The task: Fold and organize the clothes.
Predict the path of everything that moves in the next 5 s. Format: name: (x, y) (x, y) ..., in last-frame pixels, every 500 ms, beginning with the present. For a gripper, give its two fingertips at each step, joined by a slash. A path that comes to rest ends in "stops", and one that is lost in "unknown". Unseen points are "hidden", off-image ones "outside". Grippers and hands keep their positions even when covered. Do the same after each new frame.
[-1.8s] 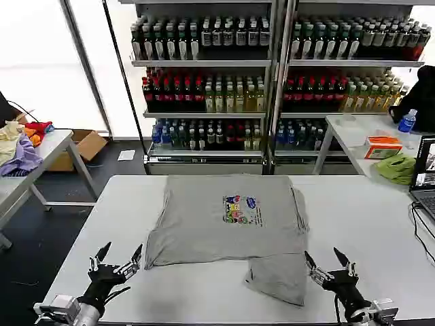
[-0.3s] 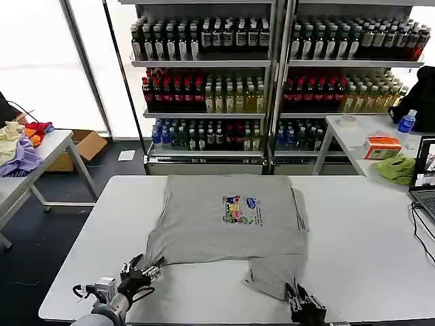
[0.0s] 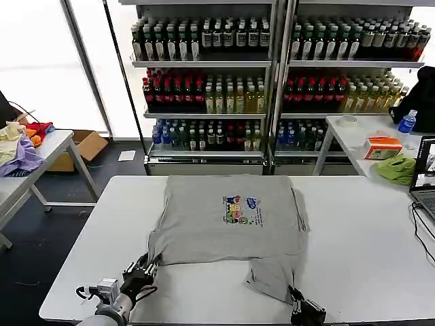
grey printed T-shirt: (232, 225) (231, 226) (229, 232) (228, 240) (227, 237) (226, 225) (226, 219) (226, 219) (226, 219) (226, 221) (227, 227)
robot's left gripper: (158, 259)/(159, 259) (157, 256)/(158, 256) (150, 260)/(150, 260) (145, 285)/(145, 285) (144, 271)/(144, 271) (148, 243)/(149, 243) (147, 223)/(167, 225) (135, 219)/(155, 221) (133, 234)/(154, 236) (150, 244)/(151, 244) (152, 247)/(152, 247)
robot's right gripper: (289, 287)/(289, 287) (290, 284)/(290, 284) (289, 301)/(289, 301) (288, 301)/(288, 301) (293, 266)/(293, 266) (291, 227)/(291, 227) (269, 215)/(290, 213) (269, 214)/(291, 211) (283, 231)/(306, 229) (297, 243)/(297, 243) (299, 247)/(299, 247)

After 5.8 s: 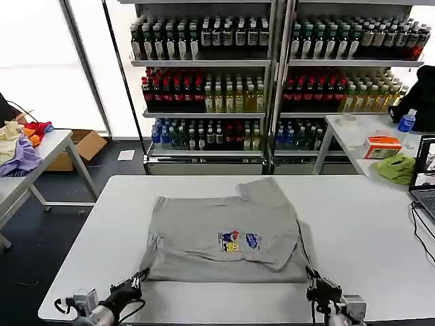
grey printed T-shirt: (228, 238) (229, 256) (229, 259) (229, 259) (229, 259) (229, 259) (229, 259) (229, 259) (229, 258) (229, 260) (228, 269)
robot's left gripper: (148, 272)/(148, 272) (124, 291)/(149, 292) (102, 275)/(128, 277) (119, 235)/(141, 239) (142, 216)/(161, 220) (150, 211)/(168, 214) (163, 213)/(164, 214) (164, 214)/(164, 214) (161, 207)/(162, 207) (157, 208)/(157, 208) (154, 232)/(154, 232)
robot's right gripper: (309, 274)/(309, 274) (306, 291)/(333, 290) (320, 256)/(347, 254) (298, 208)/(318, 202) (274, 195)/(292, 189) (264, 196)/(280, 191) (270, 197)/(270, 197) (268, 195)/(268, 195) (270, 190)/(270, 190) (279, 195)/(279, 195) (293, 229)/(293, 229)

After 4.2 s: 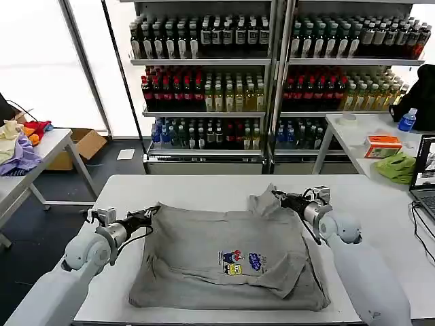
grey printed T-shirt: (229, 258) (228, 261) (228, 274) (230, 278) (230, 278) (230, 278) (230, 278) (231, 278) (231, 275) (185, 270) (158, 264)
robot's left gripper: (161, 206)/(161, 206) (155, 215)/(155, 215) (154, 245)/(154, 245) (139, 265)/(161, 270) (122, 259)/(146, 261) (124, 263)/(149, 263) (140, 269)/(152, 268) (148, 277)/(148, 277) (151, 264)/(151, 264) (103, 251)/(103, 251) (73, 226)/(73, 226)
robot's right gripper: (274, 189)/(274, 189) (285, 205)/(285, 205) (296, 244)/(296, 244) (292, 263)/(313, 260) (309, 243)/(331, 239) (337, 235)/(362, 231) (345, 232)/(371, 229) (346, 227)/(372, 224) (348, 224)/(374, 221) stops

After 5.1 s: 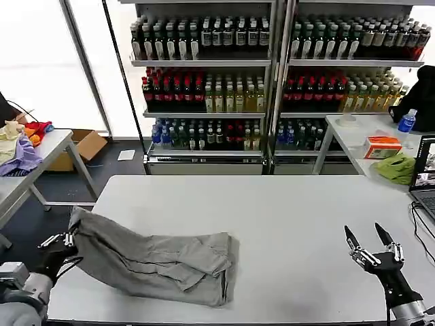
grey printed T-shirt: (154, 263) (174, 265) (186, 268) (186, 268) (186, 269) (186, 269) (186, 269) (188, 269) (174, 264) (135, 251) (95, 238)
robot's left gripper: (82, 220)/(82, 220) (148, 221)/(148, 221) (195, 241)/(198, 241) (205, 246)/(226, 246) (179, 240)/(200, 241) (140, 245)/(163, 246) (143, 255)/(164, 255) (158, 259)/(158, 259) (160, 253)/(160, 253) (123, 244)/(123, 244) (57, 213)/(57, 213)
robot's right gripper: (346, 223)/(373, 221) (344, 230)/(370, 228) (339, 235)/(366, 234) (336, 236)/(362, 234) (334, 235)/(360, 233) (334, 234)/(360, 231) (335, 233)/(361, 230) (336, 230)/(363, 228) (337, 229)/(363, 226) (339, 226)/(365, 224) (338, 221)/(364, 219)

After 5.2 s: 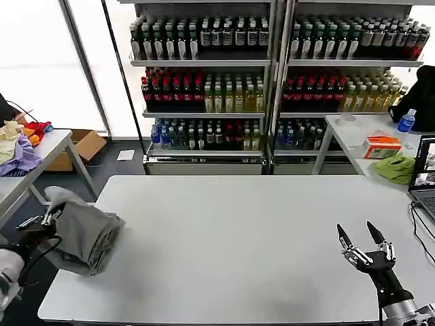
grey printed T-shirt: (80, 233) (137, 239) (184, 244) (192, 250) (193, 250) (193, 249) (211, 246) (244, 242) (254, 241) stops
robot's left gripper: (63, 204)/(63, 204) (152, 210)/(153, 210) (224, 234)/(245, 233) (217, 207)/(238, 205) (154, 194)/(176, 191) (136, 199)/(158, 195) (131, 203)/(153, 199) (137, 206)/(159, 201) (136, 207)/(158, 202) (138, 210)/(160, 205) (138, 212)/(160, 208)
robot's right gripper: (339, 222)/(364, 219) (339, 227)/(364, 225) (314, 235)/(339, 233) (281, 243)/(303, 240) (238, 246)/(255, 244) (225, 246)/(225, 246) (243, 241)/(243, 241) (271, 238)/(290, 233) (291, 218)/(312, 214) (266, 204)/(287, 201) (251, 220)/(272, 217)

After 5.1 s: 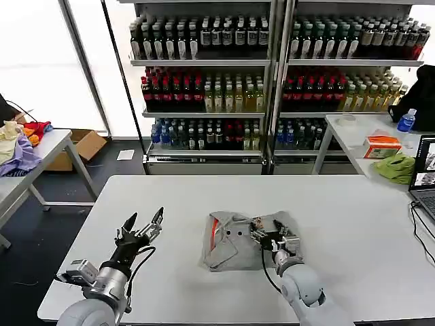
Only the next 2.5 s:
robot's left gripper: (140, 212)/(162, 207) (138, 213)/(160, 208) (131, 219)/(154, 216) (122, 228)/(146, 225) (119, 231)/(144, 228) (119, 230)/(143, 228)
robot's right gripper: (251, 221)/(272, 219) (255, 209)/(276, 206) (310, 212)/(334, 210) (340, 223)/(366, 223) (342, 229)/(369, 229) (347, 232)/(373, 233)

